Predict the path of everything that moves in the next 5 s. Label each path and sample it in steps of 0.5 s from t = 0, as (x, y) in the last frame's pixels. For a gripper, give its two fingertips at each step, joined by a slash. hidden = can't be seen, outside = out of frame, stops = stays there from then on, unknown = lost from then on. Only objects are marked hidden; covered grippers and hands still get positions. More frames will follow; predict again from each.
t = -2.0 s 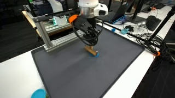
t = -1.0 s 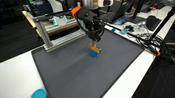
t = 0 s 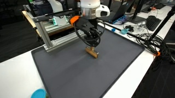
wooden dough roller: (92, 51) (92, 51) (93, 51) (93, 51) (93, 51) (93, 51) (94, 51) (94, 51) (94, 51) (95, 50) (99, 46)
gripper: (94, 43)/(89, 40) (94, 43)/(90, 40) (94, 43)/(90, 40) (94, 44)/(90, 41) (95, 44)/(90, 41) (95, 43)/(91, 41) (95, 43)/(90, 41) (95, 43)/(91, 41) (95, 43)/(91, 41) (96, 43)/(91, 40) (99, 40)/(94, 38)

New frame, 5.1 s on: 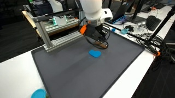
wooden dough roller: (101, 44) (102, 43) (103, 40) (108, 44) (106, 47) (103, 48) (102, 49) (101, 49) (99, 50) (95, 51) (92, 52)
gripper: (101, 39)/(97, 37) (103, 38)/(98, 36) (104, 32)/(100, 30) (108, 33)/(104, 32) (104, 38)/(101, 35) (102, 39)/(99, 36) (104, 34)/(102, 31) (102, 37)/(100, 33) (95, 43)/(94, 39) (93, 44)/(92, 40) (87, 44)/(87, 40)

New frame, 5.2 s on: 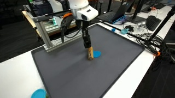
wooden dough roller: (90, 52) (91, 52) (94, 52) (98, 51) (98, 51) (99, 50) (99, 50) (101, 43) (103, 31) (98, 26) (86, 29)
gripper: (87, 44)/(87, 40) (88, 44)/(88, 40) (91, 44)/(90, 40) (97, 43)/(95, 39) (98, 43)/(95, 40) (99, 43)/(95, 39) (100, 42)/(96, 39) (103, 38)/(99, 35) (115, 14)/(111, 13) (95, 10)/(96, 9) (82, 17)/(85, 15)

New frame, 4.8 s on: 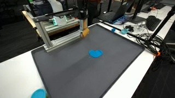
wooden dough roller: (85, 29) (88, 29) (89, 24) (90, 20) (91, 19) (87, 18) (81, 18) (77, 19) (76, 20) stops
gripper: (83, 17)/(85, 15) (85, 17)/(87, 16) (85, 9)/(88, 8) (85, 5)/(88, 4) (87, 4)/(90, 3) (84, 3)/(88, 2) (75, 4)/(80, 3) (76, 4)/(80, 4) (74, 7)/(78, 6) (72, 7)/(77, 7) (71, 6)/(76, 5)

